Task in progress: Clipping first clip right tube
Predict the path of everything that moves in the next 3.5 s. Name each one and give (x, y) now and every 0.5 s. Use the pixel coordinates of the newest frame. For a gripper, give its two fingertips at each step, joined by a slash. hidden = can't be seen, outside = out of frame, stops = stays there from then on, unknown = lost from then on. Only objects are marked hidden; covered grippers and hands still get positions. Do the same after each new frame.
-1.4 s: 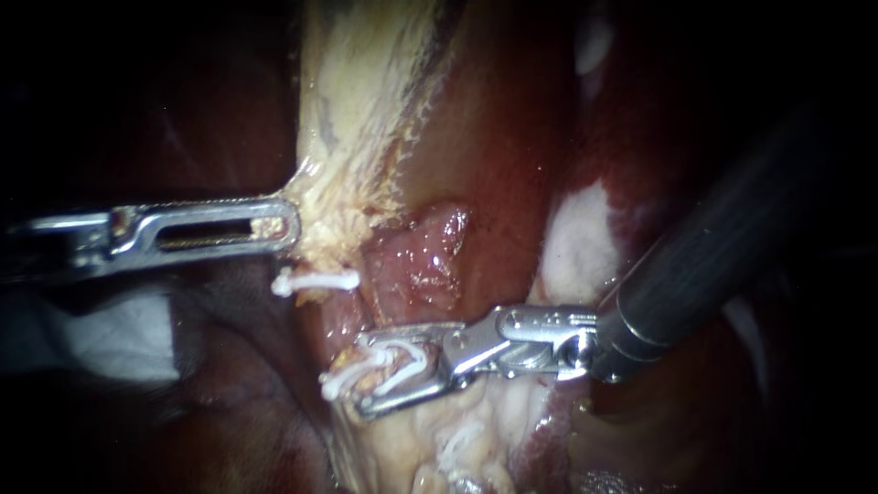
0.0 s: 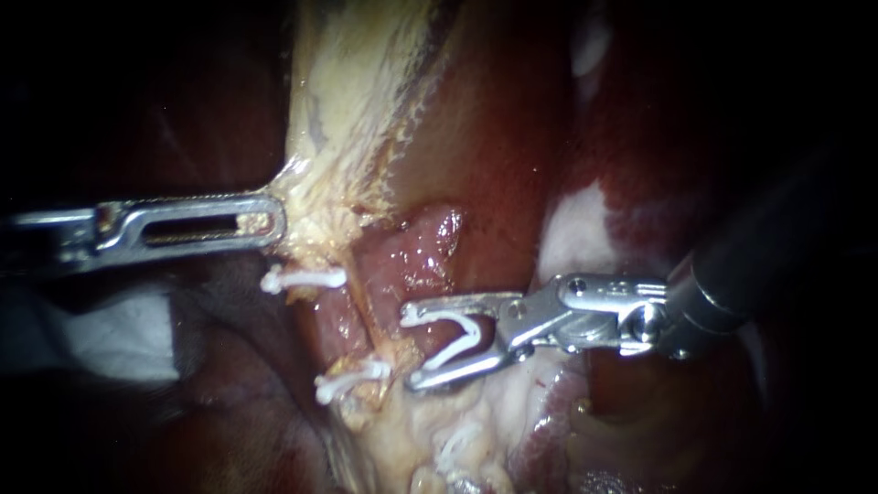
white surgical clip: (443, 343) (419, 334) (399, 346) (382, 362) (369, 371) (370, 378) stops
right gripper: (405, 310)/(410, 383) (381, 302)/(386, 375) (360, 316)/(368, 388) (341, 333)/(351, 407) (327, 341)/(338, 416) (328, 352)/(341, 423) (333, 364)/(345, 421) (333, 377)/(341, 408)

